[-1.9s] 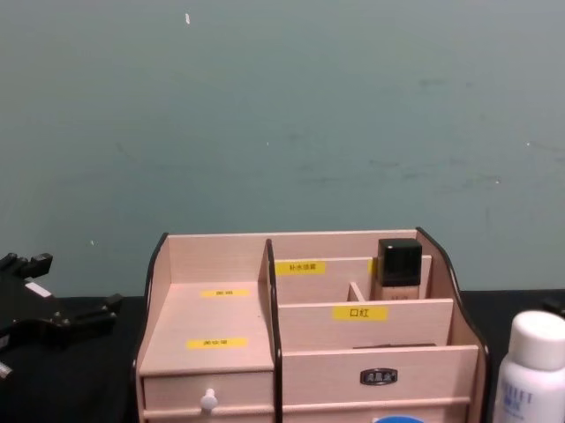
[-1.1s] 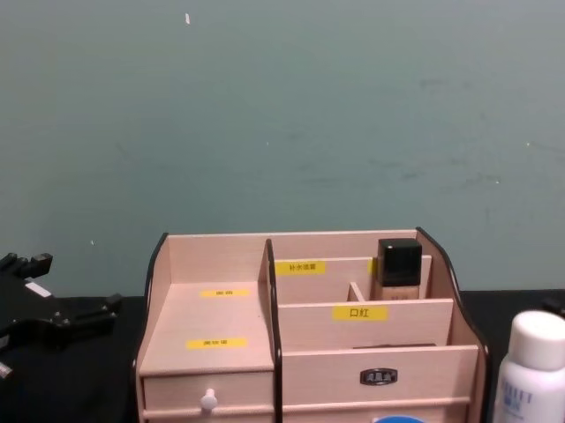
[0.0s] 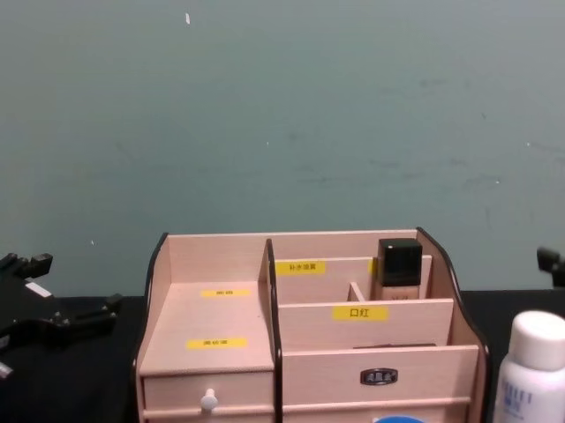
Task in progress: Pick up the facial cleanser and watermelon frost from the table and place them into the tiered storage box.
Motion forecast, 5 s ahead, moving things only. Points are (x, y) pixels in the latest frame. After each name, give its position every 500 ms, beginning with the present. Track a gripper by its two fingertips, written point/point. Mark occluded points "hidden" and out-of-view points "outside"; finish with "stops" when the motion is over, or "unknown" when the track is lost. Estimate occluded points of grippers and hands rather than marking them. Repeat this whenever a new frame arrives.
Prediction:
white spray bottle: (528, 409) (528, 409) (528, 409) (528, 409) (528, 409) (528, 409) (528, 409) (528, 409) (528, 402) (526, 368) (525, 334)
robot's right gripper: (545, 260)/outside outside outside outside (549, 415)/outside (518, 404)/(562, 358) (487, 401)/(531, 356) (480, 396)/(525, 352) (486, 388)/(517, 357) (489, 385)/(515, 359) (491, 370)/(517, 346)

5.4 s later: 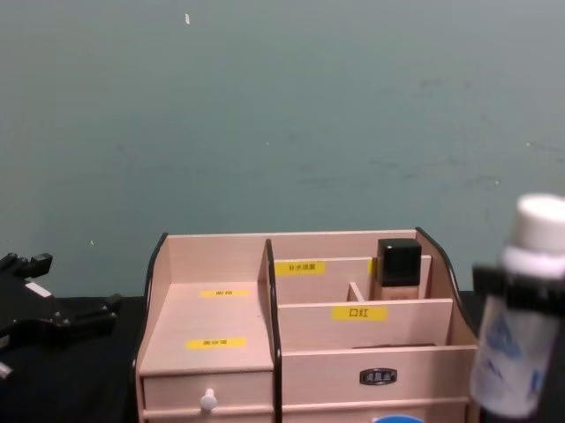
white spray bottle: (524, 307) (441, 253) (372, 211) (354, 213) (336, 215) (330, 231) (326, 250) (323, 269) (317, 272) stops
robot's right gripper: (481, 279)/(508, 256) (404, 194)/(434, 174) (327, 186)/(358, 170) (306, 185)/(336, 170) (302, 189)/(331, 174) (294, 214)/(322, 198) (295, 250)/(323, 233) (294, 252)/(323, 235) (287, 254)/(334, 227) (305, 203)/(351, 174) (340, 149)/(388, 119)

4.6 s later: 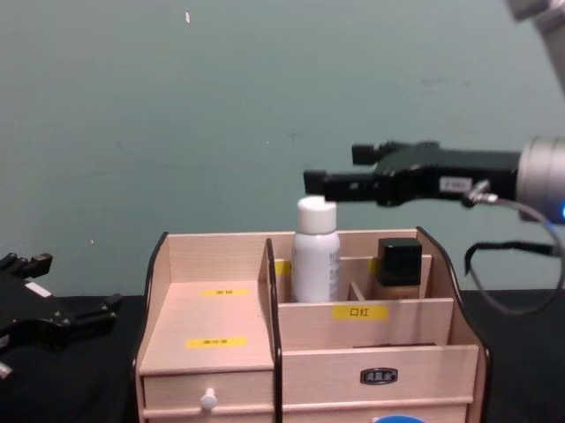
robot's right gripper: (310, 183)/(356, 155) (348, 154)/(397, 121) (375, 256)/(424, 205) outside/(501, 377) outside outside/(451, 419) outside/(432, 414) outside/(425, 421) outside outside outside/(416, 421)

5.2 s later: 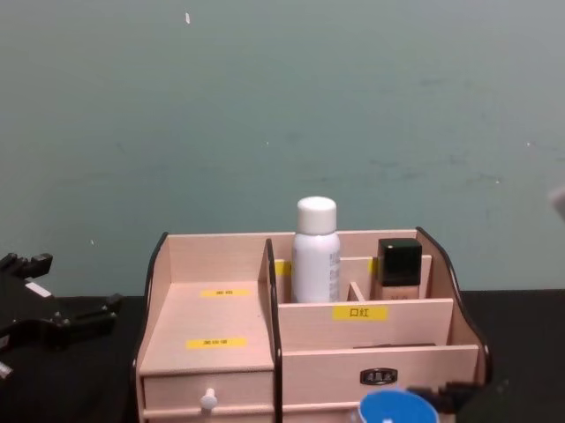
cream jar with blue lid: (393, 421) (346, 404) (268, 363) (228, 327) (223, 297) (226, 289) (226, 297) stops
robot's right gripper: outside/(413, 406) (328, 400)/(365, 356) (234, 356)/(276, 313) (201, 313)/(243, 282) (204, 282)/(244, 257) (202, 276)/(241, 252) (204, 287)/(243, 263) (201, 280)/(250, 251) (186, 250)/(242, 219) (202, 189)/(262, 157) (379, 137)/(436, 110)

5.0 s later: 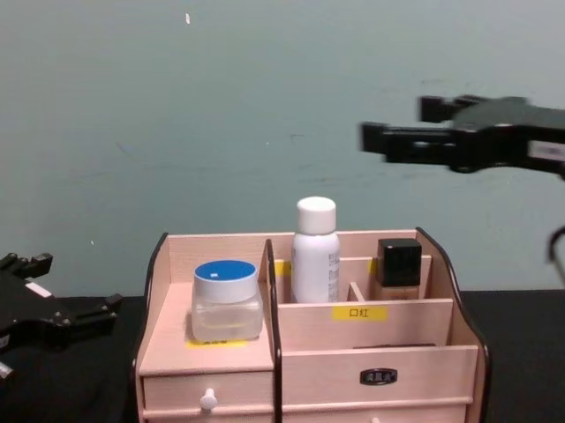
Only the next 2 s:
robot's right gripper: (379, 137)/(436, 110) (502, 186)/(563, 163) (513, 260)/outside stops

